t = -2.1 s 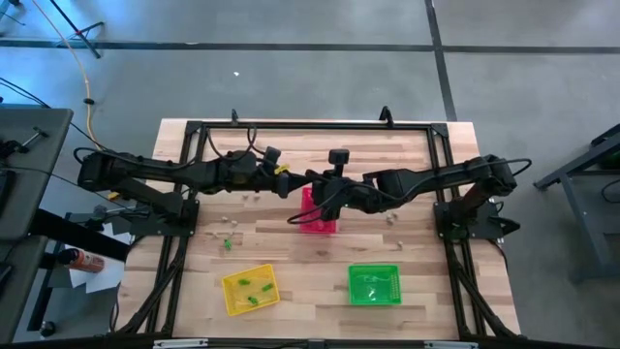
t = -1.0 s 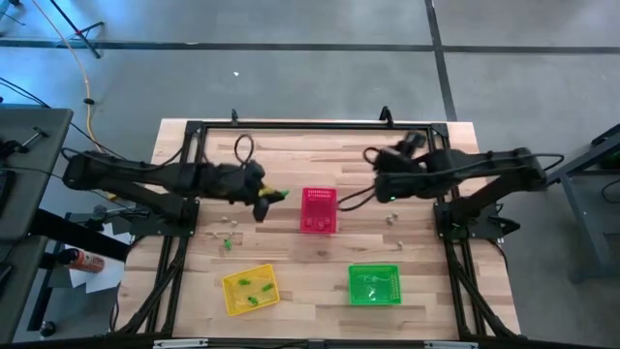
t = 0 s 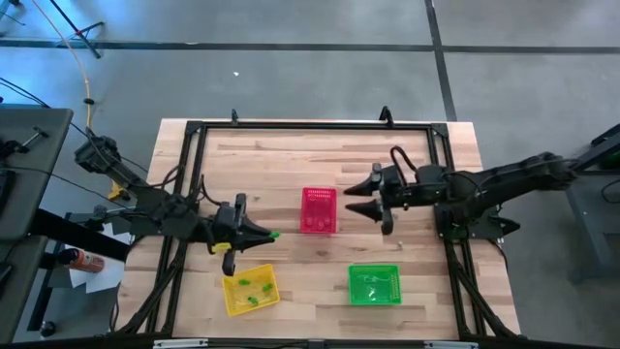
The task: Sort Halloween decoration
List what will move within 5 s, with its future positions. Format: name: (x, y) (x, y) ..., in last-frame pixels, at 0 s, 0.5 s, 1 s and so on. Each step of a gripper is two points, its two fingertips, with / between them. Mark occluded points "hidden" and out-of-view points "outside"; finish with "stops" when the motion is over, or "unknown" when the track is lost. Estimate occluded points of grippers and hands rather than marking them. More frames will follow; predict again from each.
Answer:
small green toy: (274, 235) (251, 279) (243, 299) hidden hidden hidden (246, 295) stops
robot's left gripper: (275, 236)/(274, 236) (262, 272)/(262, 272) (236, 309)/(236, 309) (247, 291)/(247, 291) (249, 286)/(248, 292) (270, 246)/(269, 259) (290, 158)/(291, 171) (308, 173)/(308, 185) (303, 187)/(302, 199) (244, 237)/(240, 249) (229, 244)/(223, 255)
robot's right gripper: (345, 205)/(344, 192) (337, 214)/(335, 200) (335, 205)/(335, 192) (335, 200)/(336, 187) (336, 201)/(337, 189) (336, 201)/(336, 189) (334, 195)/(334, 181) stops

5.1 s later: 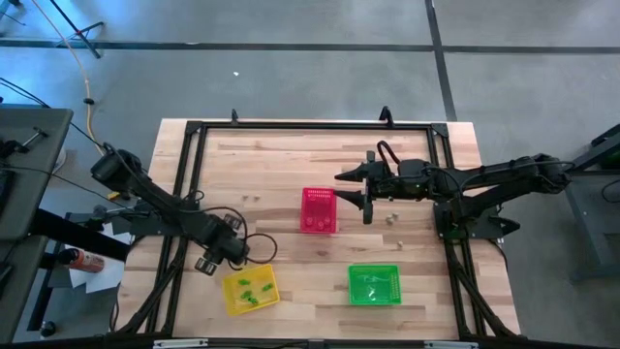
robot's left gripper: (227, 244)/(221, 254) (234, 242)/(228, 253) (231, 243)/(226, 251) (228, 251)/(228, 251) (238, 247)/(238, 247) (221, 250)/(222, 252) stops

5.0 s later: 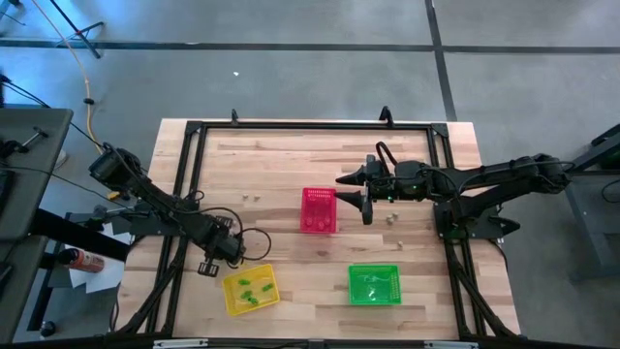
small green toy: hidden hidden (306, 174) (304, 191) (298, 218) hidden hidden hidden hidden (257, 289) (257, 289)
robot's left gripper: (221, 252)/(221, 253) (263, 247)/(263, 247) (309, 178)/(309, 178) (309, 176)/(309, 176) (272, 252)/(272, 252) (248, 288)/(248, 288) (249, 286)/(249, 288) (252, 283)/(251, 287) (257, 273)/(254, 285) (284, 176)/(287, 188) (303, 178)/(305, 190)

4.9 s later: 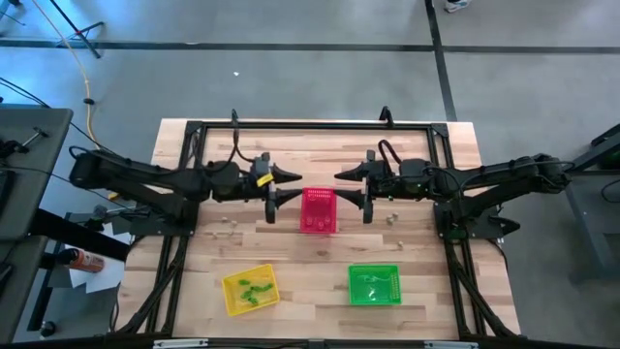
small whitish decoration: (400, 244) (400, 244) (400, 244) (400, 244) hidden hidden hidden hidden hidden hidden (337, 187)
robot's right gripper: (333, 190)/(335, 176) (335, 195)/(338, 183) (389, 226)/(399, 221) (399, 244)/(410, 242) (397, 246)/(408, 245) (397, 243)/(408, 243) (401, 243)/(404, 243) (401, 243)/(404, 243) (397, 241)/(400, 241) (366, 220)/(368, 218) (334, 187)/(335, 184)

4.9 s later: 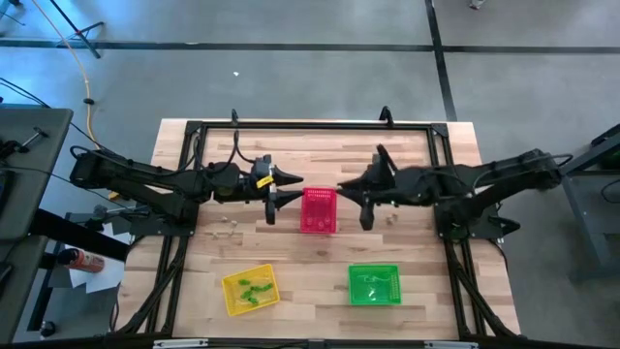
small whitish decoration: (338, 187) (330, 184) (345, 218) hidden hidden (374, 289) stops
robot's left gripper: (303, 180)/(305, 192) (304, 181)/(305, 192) (304, 181)/(305, 193) (303, 178)/(305, 190) (303, 178)/(305, 190) (303, 178)/(305, 190) (303, 178)/(305, 190) (303, 179)/(305, 190) (256, 163)/(262, 169) (251, 186)/(254, 194) (252, 193)/(255, 200)
robot's right gripper: (338, 190)/(339, 186) (327, 185)/(328, 182) (345, 223)/(345, 220) (376, 283)/(377, 281) (375, 287)/(377, 286) (374, 287)/(380, 284) (360, 241)/(362, 237) (349, 199)/(351, 190) (347, 191)/(349, 183) stops

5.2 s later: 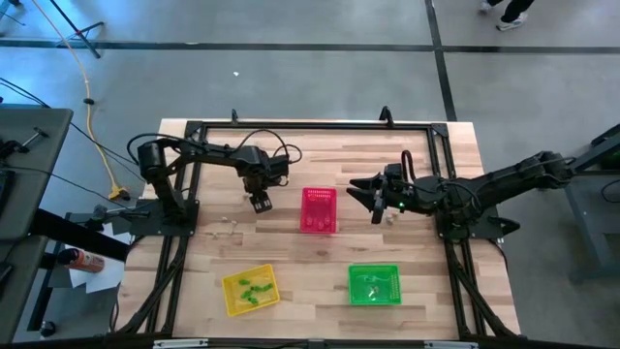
small whitish decoration: hidden hidden hidden hidden (300, 174) (308, 183) (322, 199) (356, 238) (368, 271) (371, 285) (370, 286)
robot's left gripper: (254, 194)/(257, 202) (254, 195)/(257, 202) (256, 198)/(256, 199) (262, 186)/(262, 187) (292, 164)/(292, 164) (313, 190)/(313, 191) (322, 198)/(322, 199) (355, 235)/(354, 236) (373, 275)/(373, 276) (368, 284)/(367, 287) (371, 262)/(367, 276)
robot's right gripper: (347, 189)/(350, 181) (348, 187)/(351, 180) (348, 187)/(351, 180) (348, 188)/(351, 181) (347, 181)/(351, 175) (346, 185)/(349, 178) (349, 184)/(352, 176) (367, 174)/(369, 166) stops

